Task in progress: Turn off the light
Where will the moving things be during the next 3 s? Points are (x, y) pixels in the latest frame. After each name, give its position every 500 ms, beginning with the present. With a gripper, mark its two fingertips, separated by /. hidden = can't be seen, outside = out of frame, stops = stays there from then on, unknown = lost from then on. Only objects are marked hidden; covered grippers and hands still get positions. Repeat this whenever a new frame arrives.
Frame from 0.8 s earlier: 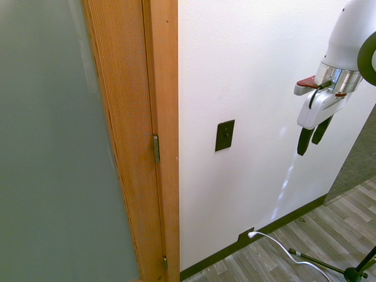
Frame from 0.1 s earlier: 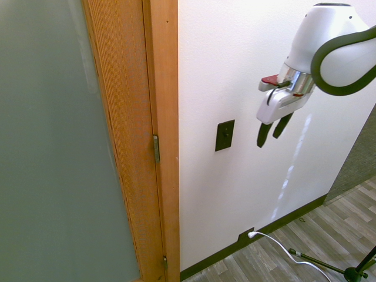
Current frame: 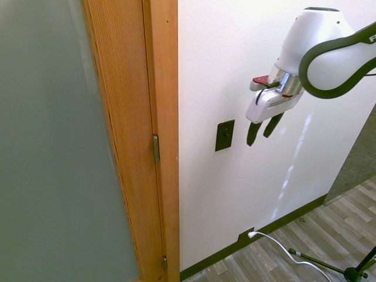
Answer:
robot gripper: (249, 146)/(266, 137) (234, 142)/(248, 136) (223, 138)/(233, 135) (226, 137)/(230, 134) (225, 136)/(229, 134) (226, 139)/(230, 137) (227, 142)/(230, 139)

